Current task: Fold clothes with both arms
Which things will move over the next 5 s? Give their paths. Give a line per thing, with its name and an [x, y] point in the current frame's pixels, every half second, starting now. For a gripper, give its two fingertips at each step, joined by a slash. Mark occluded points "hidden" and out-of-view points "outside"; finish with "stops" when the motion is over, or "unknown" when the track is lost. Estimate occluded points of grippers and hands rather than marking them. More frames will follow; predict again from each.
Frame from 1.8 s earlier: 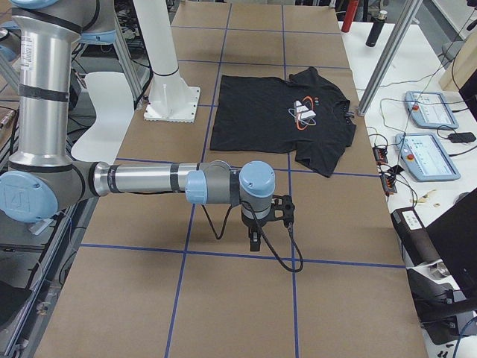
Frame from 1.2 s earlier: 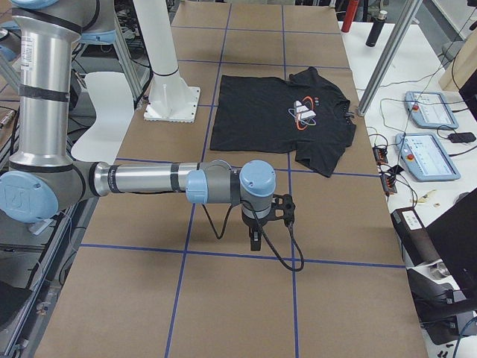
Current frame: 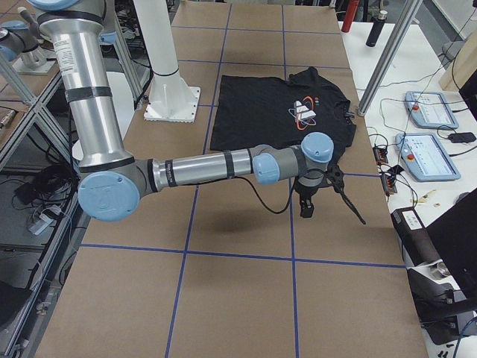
robot's right gripper: [299, 191]/[303, 214] [316, 173]/[319, 193] [323, 158]/[325, 176] [327, 158]/[329, 174] [329, 163]/[329, 178] [328, 167]/[328, 180] [328, 169]/[328, 179] [328, 171]/[329, 177] [331, 170]/[331, 170] [333, 146]/[333, 146] [331, 127]/[331, 127]

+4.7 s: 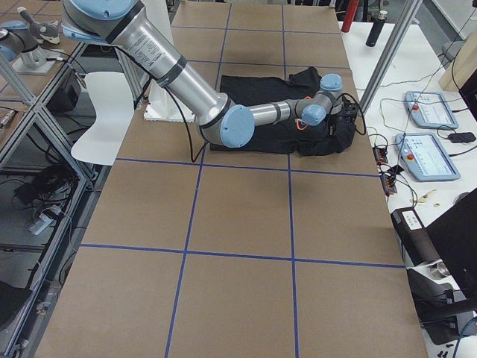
robot's left gripper: outside/[289, 5] outside/[289, 5] outside/[289, 5] outside/[289, 5] [300, 2]/[292, 8] [305, 20]/[300, 25] [312, 42]/[309, 48] [316, 54]/[314, 61] [317, 60]/[314, 67] [315, 64]/[313, 70] [313, 67]/[311, 72]
robot's right gripper: [333, 136]/[333, 137] [330, 124]/[330, 124] [325, 121]/[325, 122] [324, 119]/[324, 123] [328, 115]/[327, 127] [330, 120]/[331, 134] [328, 147]/[332, 165] [321, 168]/[327, 188] stops

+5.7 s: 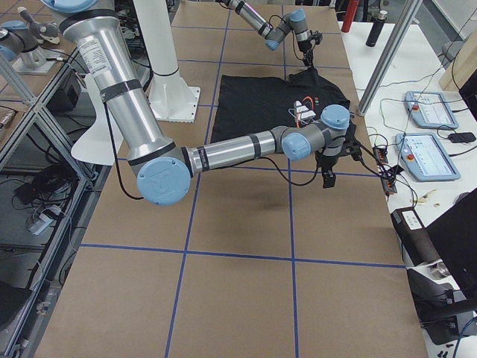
robot's left gripper: [312, 69]/[310, 72] [311, 70]/[310, 71] [311, 69]/[311, 69] [314, 74]/[314, 74] [314, 87]/[314, 87] [315, 93]/[315, 93] [314, 95]/[315, 96] [307, 88]/[309, 93] [291, 77]/[291, 81] [266, 66]/[264, 70] [241, 64]/[239, 68]
robot's right gripper: [319, 168]/[326, 187] [319, 165]/[325, 184] [319, 165]/[325, 184] [319, 165]/[325, 184] [319, 165]/[325, 184] [318, 165]/[324, 184] [318, 165]/[324, 183] [318, 154]/[321, 173] [292, 141]/[291, 159] [255, 138]/[252, 154] [230, 137]/[226, 153]

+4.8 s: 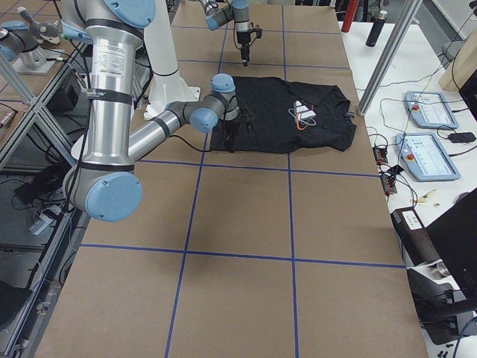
robot's left gripper: [248, 63]/[246, 67] [232, 68]/[229, 73] [226, 70]/[224, 76] [226, 74]/[224, 79] stops
robot's right gripper: [236, 136]/[233, 152] [223, 137]/[219, 153] [221, 135]/[217, 150] stops

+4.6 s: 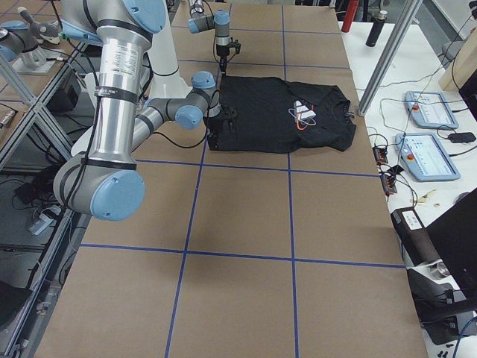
robot's right gripper: [221, 134]/[217, 149] [221, 134]/[217, 149] [221, 134]/[217, 150] [225, 132]/[221, 147] [224, 137]/[219, 152] [218, 142]/[214, 154] [214, 145]/[212, 152] stops

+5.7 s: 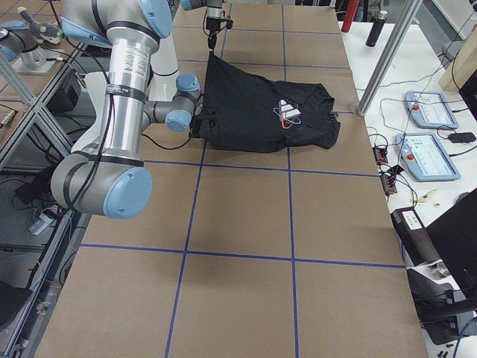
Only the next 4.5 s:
black printed T-shirt: [265, 111] [261, 111] [258, 111] [264, 112] [270, 113] [274, 113] [278, 113] [281, 113] stops
robot's left gripper: [212, 58]/[212, 58] [200, 51]/[200, 51] [211, 54]/[211, 54] [234, 51]/[234, 51] [246, 45]/[246, 45] [262, 48]/[262, 48] [278, 51]/[278, 51] [287, 52]/[287, 52] [294, 59]/[294, 59] [300, 67]/[300, 67]
robot's right gripper: [198, 138]/[198, 138] [183, 119]/[183, 119] [201, 124]/[201, 124] [221, 133]/[221, 133] [231, 135]/[231, 135] [250, 130]/[250, 131] [267, 133]/[267, 133] [282, 132]/[282, 133] [294, 132]/[294, 132] [302, 137]/[302, 137]

